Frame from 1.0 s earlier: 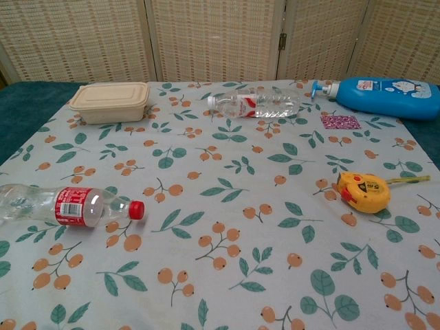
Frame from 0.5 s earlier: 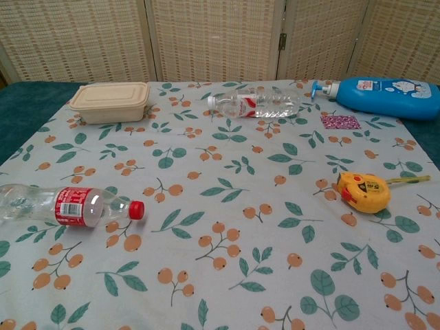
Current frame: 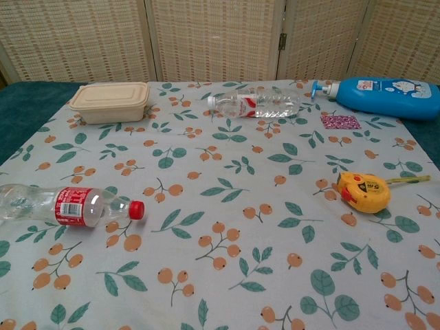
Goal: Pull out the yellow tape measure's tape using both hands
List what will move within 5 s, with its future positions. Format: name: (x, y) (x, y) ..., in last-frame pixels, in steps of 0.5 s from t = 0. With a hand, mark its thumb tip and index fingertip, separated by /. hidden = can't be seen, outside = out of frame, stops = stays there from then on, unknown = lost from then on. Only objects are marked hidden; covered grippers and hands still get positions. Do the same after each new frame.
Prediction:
yellow tape measure: (364, 192) (364, 192) (364, 192) (360, 194) (360, 194) (360, 194) (360, 194) (330, 134) (281, 82) (240, 73) (225, 81)
left hand: outside outside outside outside outside outside outside (0, 113)/(12, 49) (42, 95)/(77, 36) (120, 84)/(157, 30) (157, 95)/(195, 45)
right hand: outside (401, 197)/(384, 155) (377, 201)/(349, 170) (366, 207)/(335, 175) (387, 205)/(344, 157) (381, 214)/(338, 170) (376, 213)/(341, 178) (339, 159)/(318, 114) (285, 113)/(277, 58) (241, 106)/(238, 49) (227, 113)/(221, 56)

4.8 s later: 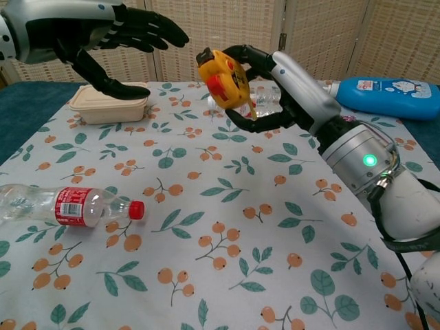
yellow tape measure: (224, 78) (226, 86) (226, 89) (228, 93) (229, 95) (228, 97) (226, 96) (226, 95) (250, 88) (300, 74) (364, 64)
left hand: (148, 93)/(187, 40) (170, 98)/(207, 52) (176, 105)/(210, 64) (177, 103)/(207, 70) (176, 100)/(195, 75) (181, 100)/(185, 84) (184, 97)/(183, 88) (182, 88)/(181, 83) (161, 78)/(160, 72) (119, 63)/(119, 57) (76, 47)/(74, 39)
right hand: (226, 111)/(221, 54) (228, 118)/(221, 60) (229, 120)/(220, 64) (232, 122)/(221, 68) (232, 124)/(221, 70) (231, 124)/(220, 72) (229, 124)/(217, 72) (230, 122)/(218, 71) (253, 115)/(241, 64) (302, 101)/(291, 51) (364, 90)/(355, 40)

